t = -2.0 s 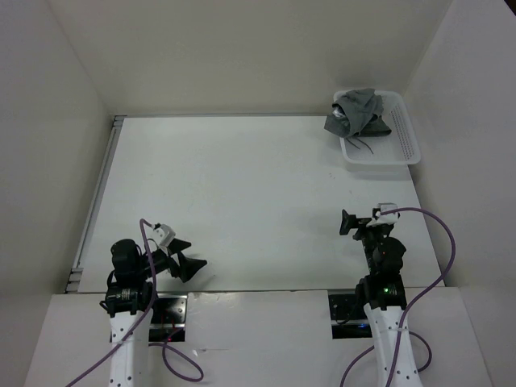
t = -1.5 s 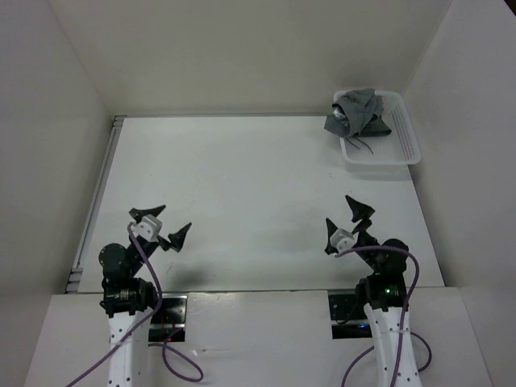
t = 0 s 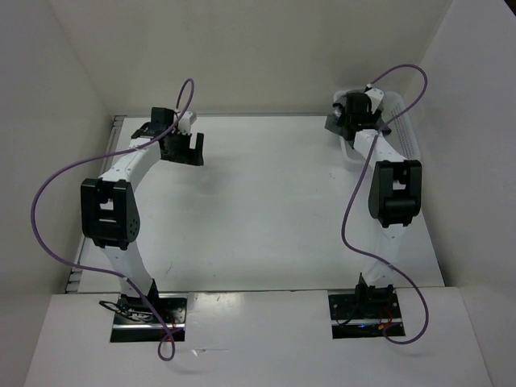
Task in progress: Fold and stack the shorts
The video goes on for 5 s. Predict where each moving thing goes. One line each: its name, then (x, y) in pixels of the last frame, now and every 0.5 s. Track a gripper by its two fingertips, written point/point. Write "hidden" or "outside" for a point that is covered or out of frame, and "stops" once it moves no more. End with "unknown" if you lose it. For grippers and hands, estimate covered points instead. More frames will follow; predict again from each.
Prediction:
grey drawstring shorts: (357, 114) (359, 116) (367, 98) (377, 78) (261, 135) (217, 163) (213, 165) (213, 165) (213, 161) (216, 157) (219, 186)
robot's left gripper: (181, 159)/(203, 163) (189, 156)/(209, 160) (194, 130)/(214, 136) (169, 114)/(195, 126) (146, 126)/(173, 131) (152, 157)/(176, 159) (168, 212)/(191, 215) (177, 212)/(197, 214) (189, 208)/(189, 208) (141, 148)/(141, 148) (142, 148)/(142, 148)
robot's right gripper: (348, 121)/(364, 128) (362, 119)/(362, 119) (395, 53)/(395, 53) outside (249, 29)/(251, 29) (253, 106)/(272, 104) (250, 157)/(262, 154) (236, 156)/(251, 151) (244, 155)/(244, 155) (276, 145)/(277, 145) (271, 156)/(271, 156)

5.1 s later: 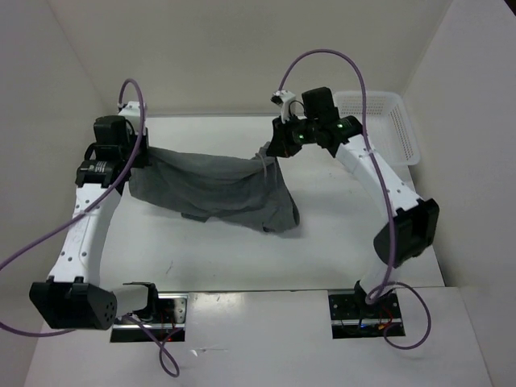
grey drawstring shorts: (219, 189) (213, 157) (243, 204) (244, 206) (244, 206) (244, 206) (244, 206) (244, 206) (241, 188) (244, 185) (244, 185)
robot's left gripper: (146, 151)/(146, 151) (147, 137)/(147, 137) (165, 217)/(185, 223) (172, 218)/(187, 221) (174, 236)/(184, 236) (179, 231)/(190, 230) (184, 234)/(185, 234) (180, 212)/(180, 212) (163, 181)/(163, 181) (164, 181)/(171, 181) (149, 195)/(165, 194)
robot's right gripper: (268, 152)/(268, 152) (285, 137)/(285, 137) (298, 209)/(314, 195) (296, 195)/(304, 190) (296, 198)/(304, 194) (293, 201)/(303, 197) (295, 200)/(298, 199) (298, 196)/(298, 196) (307, 160)/(307, 160) (298, 157)/(314, 155) (318, 189)/(321, 188)

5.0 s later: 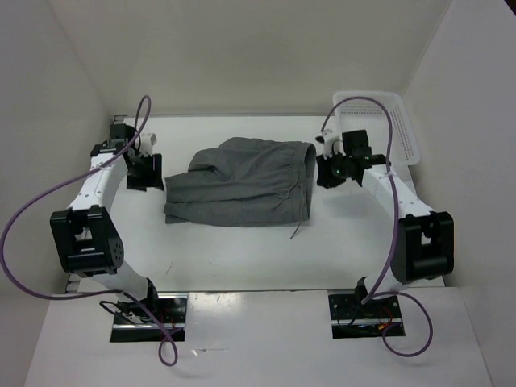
grey drawstring shorts: (244, 185) (244, 185) (243, 185) (242, 182) (231, 146) (235, 184) (251, 216) (251, 216) (251, 216) (250, 214) (242, 204)
robot's left gripper: (148, 190)/(164, 189) (155, 217)/(171, 215) (164, 219)/(177, 217) (178, 213)/(178, 213) (152, 134)/(152, 134) (158, 230)/(158, 230) (157, 248)/(168, 248) (167, 204)/(181, 205) (184, 200)/(197, 202) (194, 194)/(194, 194) (186, 154)/(186, 154)
robot's right gripper: (317, 183)/(321, 182) (307, 219)/(314, 212) (298, 219)/(304, 212) (293, 195)/(293, 195) (280, 125)/(280, 125) (310, 218)/(310, 218) (328, 246)/(331, 231) (305, 202)/(313, 184) (286, 172)/(293, 167) (299, 170)/(307, 166) (307, 177)/(308, 176)

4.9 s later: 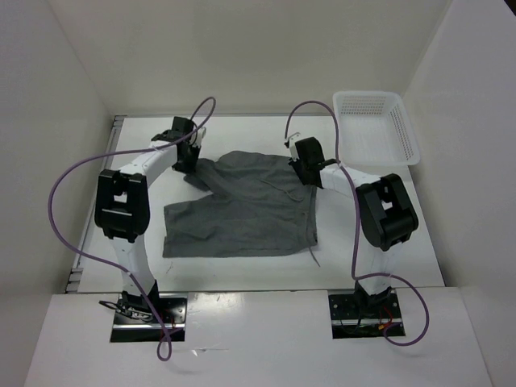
grey drawstring shorts: (244, 208) (235, 190) (236, 190) (236, 190) (236, 190) (237, 189) (239, 187) (234, 180) stops
robot's left gripper: (189, 173)/(189, 173) (186, 145)/(186, 145) (178, 207)/(195, 212) (188, 144)/(205, 147) (194, 153)/(210, 156) (207, 159)/(207, 159) (200, 144)/(200, 144) (185, 122)/(206, 126) (145, 162)/(170, 164) (141, 216)/(165, 216) (155, 212)/(162, 212)
robot's right gripper: (305, 176)/(309, 174) (307, 178)/(308, 177) (300, 169)/(306, 164) (296, 160)/(305, 155) (297, 167)/(309, 159) (302, 168)/(302, 168) (307, 159)/(307, 159) (295, 159)/(313, 144) (303, 175)/(315, 162) (292, 232)/(296, 220) (284, 233)/(289, 219)

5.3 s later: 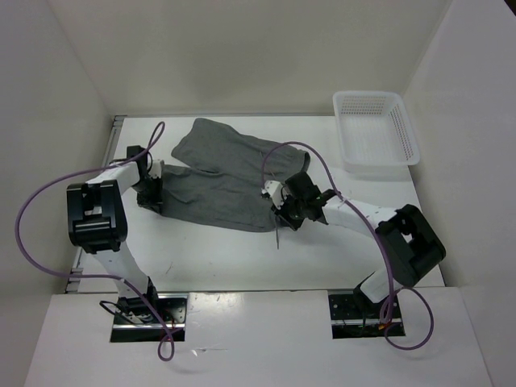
grey drawstring shorts: (231, 177) (233, 192) (232, 204) (230, 206) (230, 207) (231, 208) (231, 209) (231, 208) (234, 200) (237, 193) (240, 200)
robot's left gripper: (160, 211)/(160, 211) (156, 226)/(156, 226) (146, 247)/(162, 247) (157, 173)/(177, 173) (172, 185)/(177, 185) (169, 198)/(175, 199) (167, 132)/(188, 134) (187, 155)/(204, 157) (200, 163)/(200, 163) (184, 141)/(184, 141) (180, 159)/(180, 159)
robot's right gripper: (282, 224)/(282, 224) (298, 232)/(298, 232) (311, 263)/(305, 237) (286, 190)/(295, 175) (296, 182)/(300, 179) (293, 177)/(300, 173) (285, 164)/(296, 156) (288, 170)/(299, 161) (294, 173)/(294, 172) (298, 147)/(298, 147) (297, 156)/(297, 156)

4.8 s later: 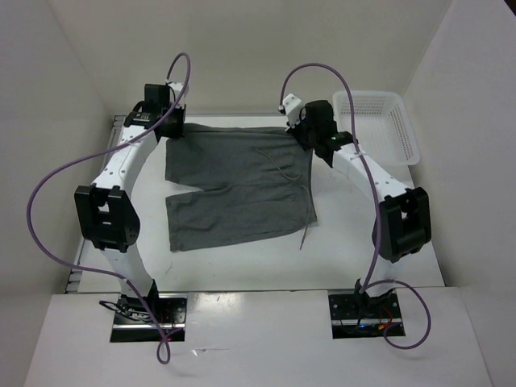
grey drawstring shorts: (239, 186) (240, 214) (243, 221) (243, 221) (243, 221) (243, 221) (244, 220) (244, 215) (247, 195) (251, 217) (251, 228)
robot's left gripper: (180, 131)/(180, 131) (178, 199)/(178, 199) (175, 223)/(191, 226) (172, 208)/(186, 211) (165, 204)/(174, 200) (171, 219)/(181, 214) (186, 222)/(186, 222) (174, 171)/(174, 171) (171, 141)/(171, 141) (176, 207)/(176, 207) (180, 238)/(180, 238)
robot's right gripper: (301, 135)/(301, 135) (293, 196)/(293, 196) (297, 216)/(297, 216) (297, 216)/(297, 216) (298, 216)/(298, 216) (298, 217)/(298, 217) (298, 217)/(298, 217) (300, 188)/(300, 188) (308, 145)/(308, 145) (310, 203)/(310, 203) (311, 239)/(309, 227)

